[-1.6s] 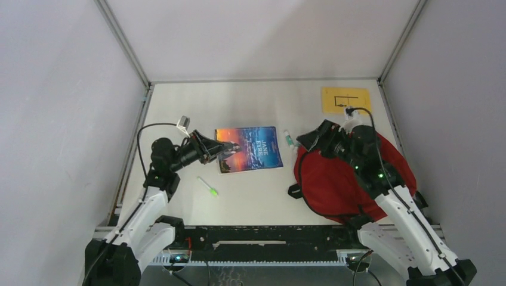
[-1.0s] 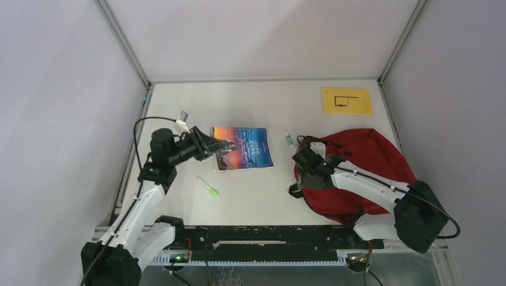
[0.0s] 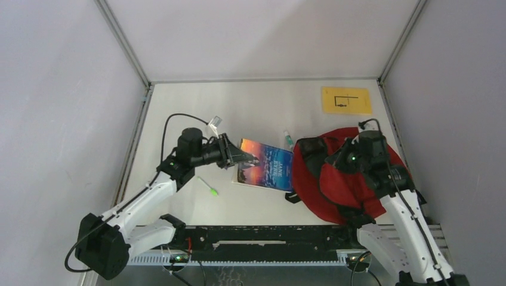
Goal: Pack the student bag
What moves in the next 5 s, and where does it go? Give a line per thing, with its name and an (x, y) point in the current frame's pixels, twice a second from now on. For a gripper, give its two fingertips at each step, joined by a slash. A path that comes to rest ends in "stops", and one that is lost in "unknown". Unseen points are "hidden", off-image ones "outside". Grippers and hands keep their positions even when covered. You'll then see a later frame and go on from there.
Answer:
blue and orange book: (266, 165) (288, 163) (309, 163) (326, 167) (335, 173) (330, 178) (336, 174) hidden (338, 172) (335, 173) (328, 174)
robot's left gripper: (249, 159)/(251, 157) (274, 165)/(277, 162) (296, 150)/(298, 146) (313, 161)/(315, 159) (319, 173)/(329, 166) (312, 181)/(319, 180) (318, 176)/(321, 175) (328, 171)/(333, 168) (315, 180)/(331, 176) (300, 174)/(319, 177) (251, 148)/(269, 146)
robot's right gripper: (327, 160)/(327, 160) (333, 155)/(333, 155) (331, 150)/(331, 150) (331, 150)/(331, 150) (331, 149)/(331, 149) (336, 150)/(336, 150) (336, 152)/(336, 152) (336, 152)/(336, 152) (336, 152)/(336, 152) (338, 153)/(338, 153) (330, 162)/(330, 162)

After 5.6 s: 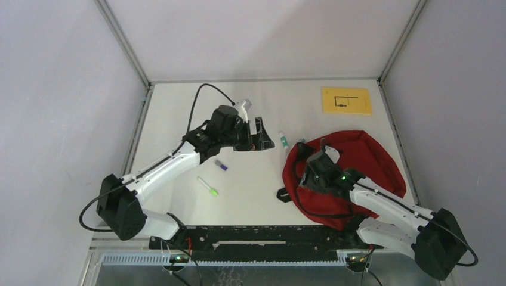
yellow book: (346, 101) (346, 101) (346, 101) (346, 101) (346, 101) (346, 101) (346, 101) (346, 101) (346, 101) (340, 100) (319, 95)
robot's left gripper: (255, 146)/(273, 145) (253, 148)/(271, 147) (248, 151)/(266, 150) (254, 157)/(272, 156) (258, 159)/(275, 159) (259, 157)/(277, 157) (252, 143)/(271, 145) (249, 131)/(268, 132) (246, 130)/(264, 131) stops
robot's right gripper: (300, 182)/(312, 186) (307, 148)/(321, 155) (311, 147)/(321, 151) (339, 169)/(342, 171) (322, 169)/(332, 173) (342, 140)/(354, 148) (363, 104)/(372, 115) (363, 94)/(373, 106) (363, 95)/(374, 109) (352, 91)/(364, 103) (326, 93)/(342, 98)

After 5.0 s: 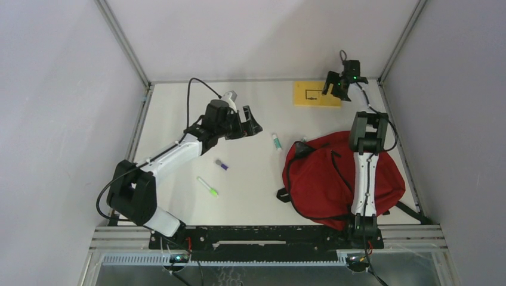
yellow book: (317, 94) (302, 94) (300, 95) (300, 96) (293, 97) (272, 105) (242, 120) (240, 121) (240, 120) (241, 111) (240, 111)
robot's left gripper: (243, 132)/(260, 128) (229, 128)/(245, 121) (231, 130)/(247, 122) (232, 130)/(247, 122) (231, 130)/(247, 123) (227, 137)/(243, 130) (206, 138)/(221, 126) (214, 129)/(227, 118) (216, 125)/(228, 114) (222, 102)/(227, 91) (228, 110)/(231, 100)
robot's right gripper: (323, 94)/(340, 98) (299, 98)/(316, 94) (300, 100)/(316, 98) (334, 74)/(345, 86) (312, 73)/(320, 86) (281, 84)/(291, 94) (254, 102)/(265, 109) (259, 111)/(274, 118) (250, 114)/(263, 121) (249, 114)/(261, 122) (245, 116)/(257, 125)

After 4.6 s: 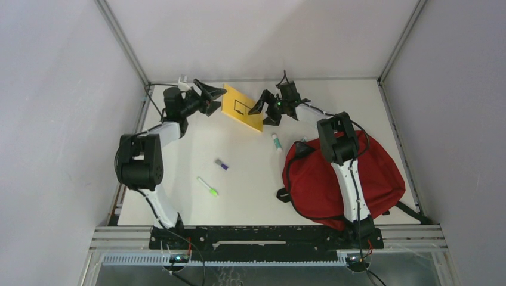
yellow book: (242, 108) (239, 112) (236, 115) (230, 100) (230, 122) (232, 151) (240, 157) (265, 165) (289, 164) (305, 161) (315, 169)
robot's left gripper: (223, 102)/(227, 91) (229, 111)/(231, 104) (225, 115)/(226, 114) (217, 103)/(218, 102) (222, 140)/(223, 140) (219, 156)/(220, 155) (225, 160)/(227, 159) (249, 167)/(250, 166) (275, 165)/(276, 164) (296, 161)/(297, 159) (310, 176)/(315, 169)
robot's right gripper: (248, 114)/(260, 123) (245, 117)/(256, 125) (245, 119)/(257, 126) (272, 112)/(291, 115) (281, 182)/(301, 178) (292, 188)/(295, 187) (304, 174)/(304, 174) (317, 161)/(317, 161) (313, 159)/(313, 159) (314, 159)/(314, 159) (317, 158)/(317, 158)

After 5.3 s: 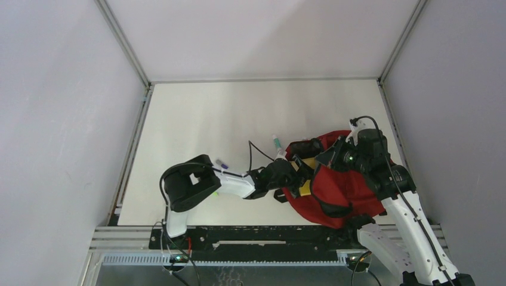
yellow book: (320, 174) (320, 178) (319, 179) (320, 178) (320, 178) (320, 178) hidden (330, 171) hidden hidden hidden
robot's left gripper: (313, 189)/(322, 176) (312, 204)/(325, 190) (294, 208)/(312, 202) (290, 197)/(304, 196) (286, 194)/(300, 195) (291, 187)/(302, 188) (308, 181)/(317, 183) (304, 180)/(314, 184) (240, 170)/(255, 170) (199, 190)/(214, 181) (211, 193)/(220, 186)
robot's right gripper: (317, 158)/(317, 158) (317, 158)/(317, 158) (318, 158)/(318, 158) (319, 158)/(319, 158) (320, 159)/(320, 159) (319, 159)/(319, 159) (319, 159)/(319, 159) (320, 160)/(320, 160) (297, 170)/(304, 171) (306, 157)/(325, 160) (324, 156)/(343, 162)

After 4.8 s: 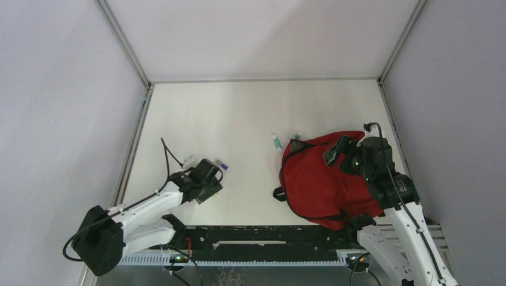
white highlighter with green cap: (208, 186) hidden (216, 152) (226, 153) (239, 153) (242, 151) (248, 123) (251, 93) (244, 81) (239, 83) (235, 85)
green and white glue stick: (295, 138) (289, 134) (284, 130) (280, 127) (275, 122) (269, 117) (263, 111) (257, 105) (251, 99) (266, 105) (287, 109)
robot's left gripper: (207, 195)/(218, 187) (220, 185)/(220, 185) (214, 169)/(214, 169) (223, 166)/(223, 166) (239, 166)/(239, 166) (240, 167)/(240, 167) (253, 139)/(253, 139) (245, 103)/(245, 103) (246, 91)/(246, 91) stops
robot's right gripper: (325, 155)/(344, 161) (324, 157)/(343, 163) (325, 161)/(342, 166) (343, 160)/(359, 169) (327, 171)/(344, 178) (327, 170)/(341, 174) (324, 163)/(340, 167) (320, 163)/(336, 168) (313, 167)/(329, 171) (309, 163)/(324, 167) (309, 161)/(323, 166)

